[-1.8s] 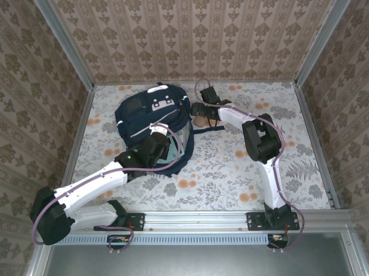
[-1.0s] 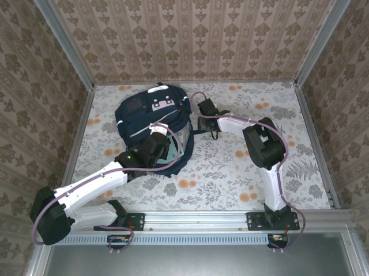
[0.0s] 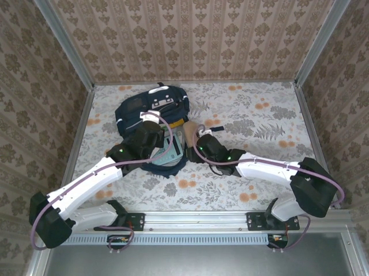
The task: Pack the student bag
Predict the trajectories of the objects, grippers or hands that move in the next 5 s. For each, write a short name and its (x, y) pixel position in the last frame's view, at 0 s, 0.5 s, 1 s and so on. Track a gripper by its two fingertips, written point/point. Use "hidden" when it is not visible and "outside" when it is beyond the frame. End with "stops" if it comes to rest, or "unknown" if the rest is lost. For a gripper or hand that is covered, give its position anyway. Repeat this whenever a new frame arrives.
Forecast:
brown case: (191, 134) (180, 131) (178, 128) (178, 126) (180, 127) (180, 126) (177, 125) (175, 123) stops
robot's left gripper: (155, 126)/(155, 126) (158, 127)/(158, 127) (159, 127)/(159, 127) (159, 127)/(159, 127) (159, 127)/(159, 127) (159, 127)/(159, 128) (160, 128)/(160, 128) stops
robot's right gripper: (191, 150)/(202, 148) (175, 144)/(186, 142) (172, 130)/(183, 128) (178, 133)/(193, 131) (186, 134)/(191, 133) (191, 136)/(192, 136) (187, 133)/(188, 133) (178, 125)/(179, 125) (181, 125)/(184, 125) (189, 136)/(197, 135) (187, 137)/(198, 136)

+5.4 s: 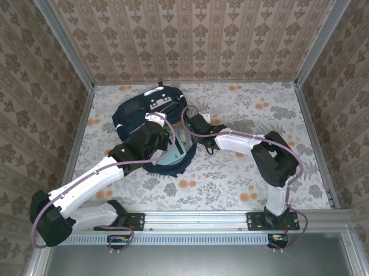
navy blue backpack: (153, 128) (153, 128) (153, 128) (153, 128) (158, 128) (161, 128) stops
light teal calculator: (170, 150) (170, 150) (170, 150) (170, 150) (174, 149) (178, 149) (180, 150) (181, 151) (180, 151) (179, 151) (183, 150)
robot's left gripper: (162, 129)/(162, 129) (162, 129)/(162, 129) (162, 129)/(162, 129) (162, 129)/(162, 129) (162, 129)/(163, 129) (174, 132)/(174, 132) (167, 130)/(176, 133) (137, 160)/(146, 160) (137, 166)/(145, 165) stops
robot's right gripper: (197, 134)/(208, 133) (200, 134)/(211, 133) (193, 144)/(201, 144) (190, 140)/(199, 140) (196, 138)/(196, 138) (205, 130)/(209, 130) (206, 143)/(219, 143) (201, 145)/(213, 143) (194, 147)/(207, 146) (179, 146)/(192, 147) (182, 147)/(187, 148)

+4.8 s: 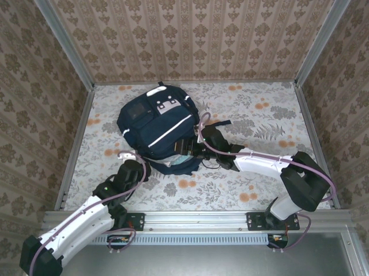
navy blue backpack: (162, 128) (167, 128) (170, 128) (173, 128) stops
light teal calculator: (179, 151) (190, 147) (195, 146) (199, 145) (200, 145) stops
robot's left gripper: (138, 166)/(146, 164) (143, 164)/(151, 164) (160, 169)/(166, 170) (160, 163)/(166, 163) (159, 160)/(169, 160) (164, 161)/(172, 161) (167, 163)/(174, 164) (168, 168)/(175, 169) (167, 163)/(174, 165) (169, 164)/(170, 164) (178, 168)/(178, 168)
robot's right gripper: (176, 147)/(188, 149) (199, 138)/(200, 138) (209, 136)/(210, 136) stops

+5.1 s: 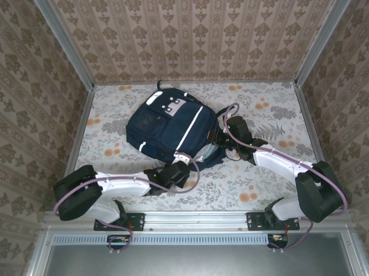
robot's left gripper: (182, 169)/(182, 169) (204, 168)/(204, 168) (202, 166)/(207, 169) (174, 164)/(184, 166) (171, 165)/(180, 167) (169, 165)/(179, 167) (171, 167)/(181, 169) (180, 166)/(195, 166) (187, 162)/(190, 161) (164, 161)/(164, 161) (150, 166)/(156, 162)
robot's right gripper: (209, 135)/(211, 136) (209, 133)/(213, 134) (217, 133)/(228, 136) (215, 164)/(225, 163) (205, 173)/(214, 171) (200, 168)/(206, 166) (208, 166)/(208, 166) (209, 169)/(210, 169) (207, 170)/(208, 170) (208, 169)/(209, 169) (198, 170)/(198, 170)

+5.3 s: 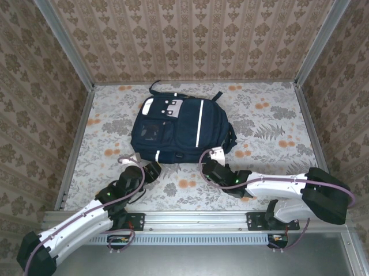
robot's left gripper: (151, 168)/(158, 164) (151, 169)/(159, 165) (152, 169)/(161, 165) (175, 168)/(185, 165) (188, 161)/(200, 156) (189, 157)/(189, 157) (146, 163)/(149, 160) (140, 167)/(146, 163) (141, 169)/(147, 164) (141, 169)/(148, 164) (148, 170)/(155, 165)
robot's right gripper: (206, 164)/(214, 162) (210, 165)/(218, 163) (213, 161)/(213, 161) (211, 159)/(212, 159) (226, 166)/(230, 166) (226, 168)/(231, 167) (215, 171)/(222, 169) (198, 161)/(207, 159) (202, 158)/(210, 156) (204, 155)/(205, 155) (195, 161)/(195, 161)

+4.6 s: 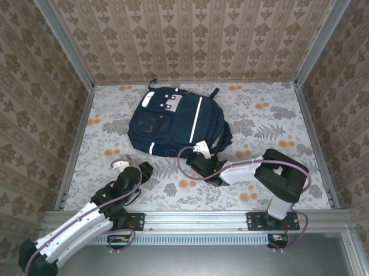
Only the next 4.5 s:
navy blue backpack: (179, 124) (177, 126) (177, 129) (177, 131) stops
robot's left gripper: (142, 169)/(148, 164) (151, 171)/(158, 166) (165, 168)/(175, 164) (168, 167)/(181, 162) (174, 161)/(174, 161) (154, 157)/(154, 157) (149, 162)/(152, 160) (152, 165)/(158, 162) (153, 166)/(159, 163) (161, 171)/(172, 167)
robot's right gripper: (204, 156)/(205, 155) (193, 163)/(193, 163) (185, 170)/(186, 170) (188, 171)/(189, 171) (190, 170)/(191, 170) (209, 166)/(210, 166) (204, 172)/(207, 171) (189, 179)/(195, 177) (187, 174)/(194, 172) (190, 172)/(191, 172)

